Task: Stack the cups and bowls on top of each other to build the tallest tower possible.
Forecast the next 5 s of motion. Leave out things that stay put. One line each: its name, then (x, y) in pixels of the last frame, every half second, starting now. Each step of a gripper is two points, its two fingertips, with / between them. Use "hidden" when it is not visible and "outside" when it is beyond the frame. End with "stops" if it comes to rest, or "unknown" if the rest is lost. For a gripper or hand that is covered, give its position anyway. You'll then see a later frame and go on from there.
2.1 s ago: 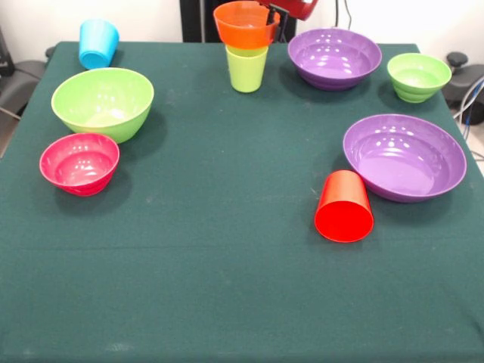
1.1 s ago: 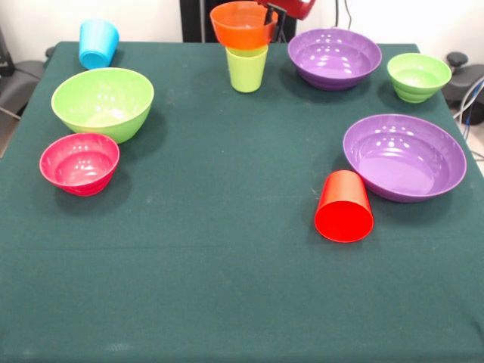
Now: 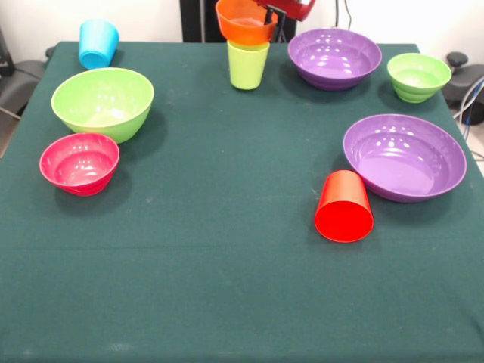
orange bowl: (247, 20) (246, 21) (243, 24) (239, 27) (238, 28) (238, 29) (242, 29) (248, 25) stops
robot gripper: (265, 32)/(275, 41) (265, 33)/(275, 42) (263, 35)/(273, 44) (259, 39)/(270, 48) (258, 40)/(268, 50) (259, 40)/(269, 50) (265, 36)/(275, 46) (270, 33)/(280, 42) (271, 33)/(281, 42) (271, 33)/(281, 42) (267, 33)/(284, 44)

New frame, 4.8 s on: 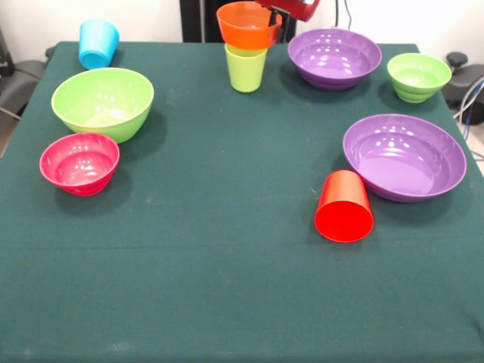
robot gripper: (271, 33)/(281, 42) (260, 33)/(288, 46) (258, 33)/(286, 47) (257, 33)/(285, 47) (260, 33)/(281, 45) (265, 33)/(275, 42) stops

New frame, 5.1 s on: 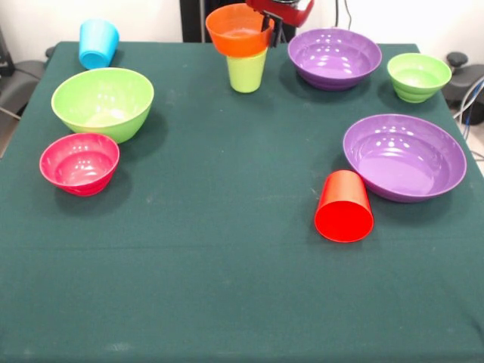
orange bowl: (240, 30) (239, 32) (240, 31) (242, 30) (248, 29) (250, 30) (250, 30) (250, 29) (250, 27) stops
robot gripper: (263, 36)/(274, 46) (262, 39)/(272, 49) (262, 40)/(272, 50) (265, 38)/(275, 48) (271, 37)/(281, 47) (264, 36)/(290, 50) (262, 37)/(291, 51) (267, 37)/(287, 49) (270, 36)/(281, 47) stops

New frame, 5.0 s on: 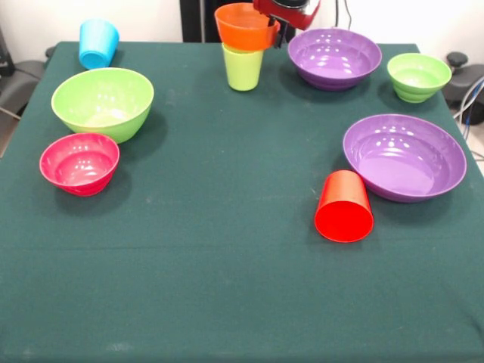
orange bowl: (247, 26) (237, 28) (233, 27) (234, 28) (238, 30) (242, 33) stops
robot gripper: (268, 36)/(278, 47) (262, 35)/(272, 44) (257, 33)/(268, 43) (259, 34)/(269, 43) (262, 36)/(274, 45) (263, 37)/(277, 48) (257, 38)/(284, 50) (260, 34)/(290, 45) outside outside outside

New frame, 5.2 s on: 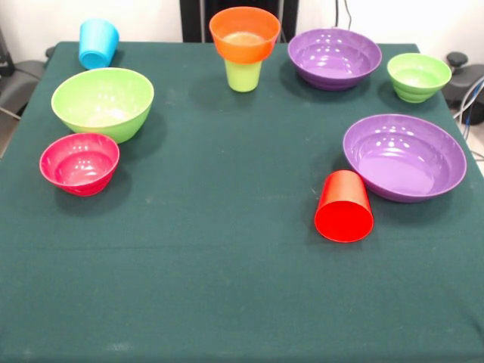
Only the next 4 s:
robot gripper: outside outside (132, 23)/(166, 35) (141, 37)/(175, 47) (151, 61)/(185, 70) (151, 84)/(185, 92) (143, 96)/(178, 104) (130, 92)/(166, 100) (116, 75)/(152, 85)

